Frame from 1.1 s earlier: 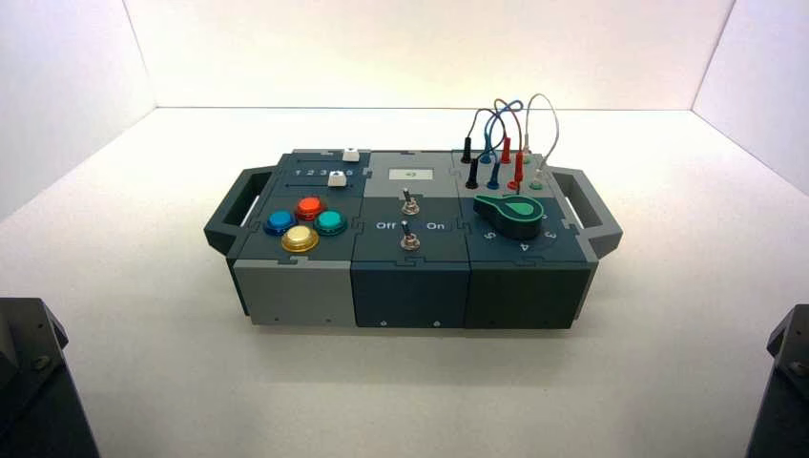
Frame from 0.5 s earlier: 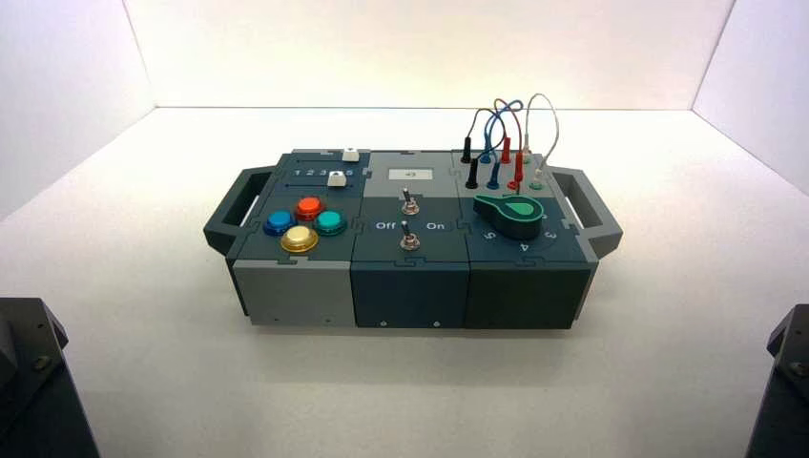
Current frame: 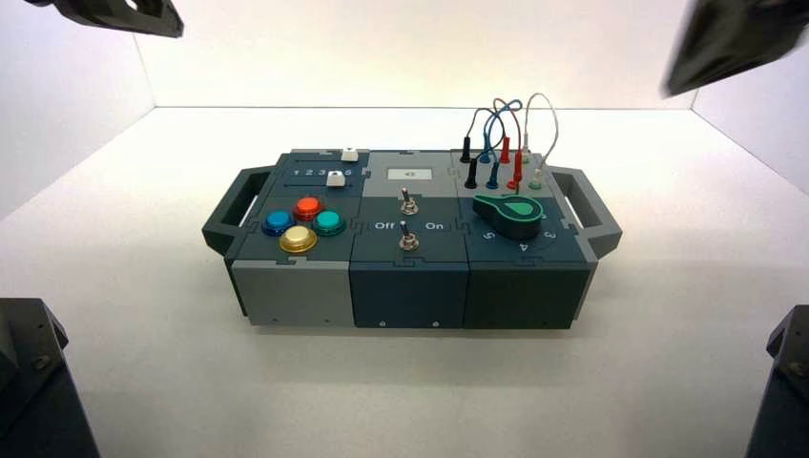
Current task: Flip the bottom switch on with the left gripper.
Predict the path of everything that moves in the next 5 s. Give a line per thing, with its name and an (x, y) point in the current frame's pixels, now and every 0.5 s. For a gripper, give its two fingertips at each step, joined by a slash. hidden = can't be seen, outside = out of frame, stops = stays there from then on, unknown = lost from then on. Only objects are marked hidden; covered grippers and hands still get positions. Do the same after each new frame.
left gripper: (176, 37)/(182, 32) (198, 36)/(205, 31) (220, 35)/(227, 30) (254, 46)/(261, 41) (320, 100)/(328, 97) (332, 144)/(341, 142) (348, 181)/(357, 180) (365, 218)/(374, 218) (375, 239)/(384, 239) (380, 240)/(389, 240) (385, 236)/(393, 236)
right gripper: (664, 91)/(671, 96) (630, 132)/(637, 136) (596, 172)/(604, 176) (569, 205)/(576, 207) (569, 205)/(576, 207) (567, 203)/(575, 205) (564, 199)/(572, 202) (561, 195)/(569, 198) stops

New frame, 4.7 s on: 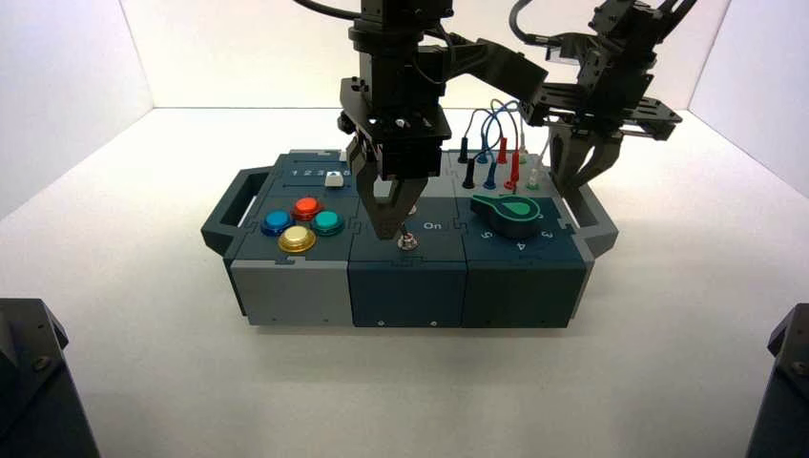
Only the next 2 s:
left gripper: (382, 238)/(391, 238) (387, 235)/(395, 235) (397, 230)/(404, 230) (393, 202)/(401, 202) (370, 164)/(378, 164)

